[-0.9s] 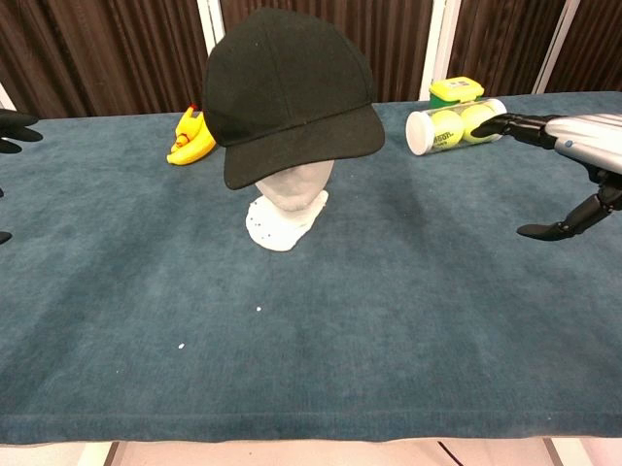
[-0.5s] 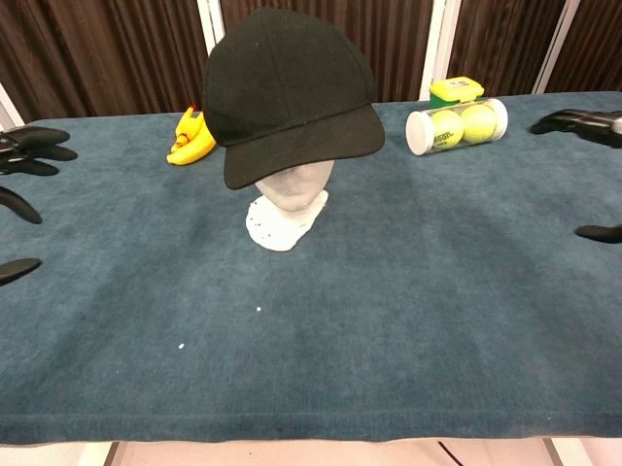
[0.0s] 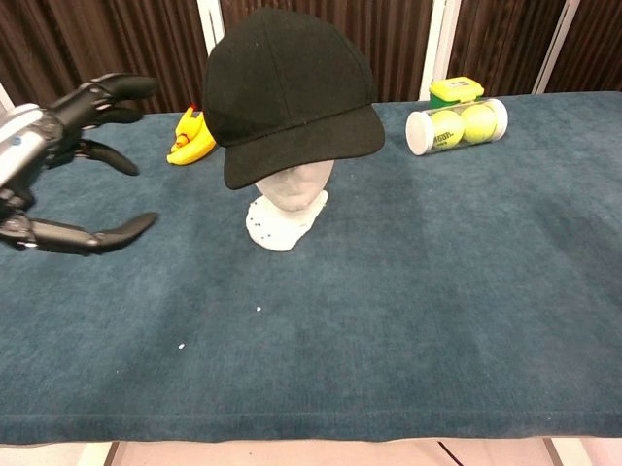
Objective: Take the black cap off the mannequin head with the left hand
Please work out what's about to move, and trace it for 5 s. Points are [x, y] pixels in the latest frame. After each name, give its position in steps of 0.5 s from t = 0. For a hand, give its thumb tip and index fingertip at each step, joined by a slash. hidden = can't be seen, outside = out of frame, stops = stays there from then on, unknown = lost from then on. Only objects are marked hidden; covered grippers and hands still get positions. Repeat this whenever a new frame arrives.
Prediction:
black cap: [290, 95] [290, 95] [288, 92] [291, 95] [291, 97] [289, 93] [276, 76] [232, 40] [158, 25] [71, 60] [43, 164]
white mannequin head: [284, 131] [284, 131] [281, 129] [281, 129] [282, 130] [283, 131] [284, 131] [271, 131] [260, 131] [273, 131] [273, 131]
left robot hand: [157, 215]/[158, 87] [224, 197]/[233, 103] [272, 189]/[282, 118] [291, 190]/[304, 130] [294, 183]/[311, 134] [290, 166]/[303, 135] [264, 118]/[273, 95] [231, 64]/[241, 31] outside outside outside

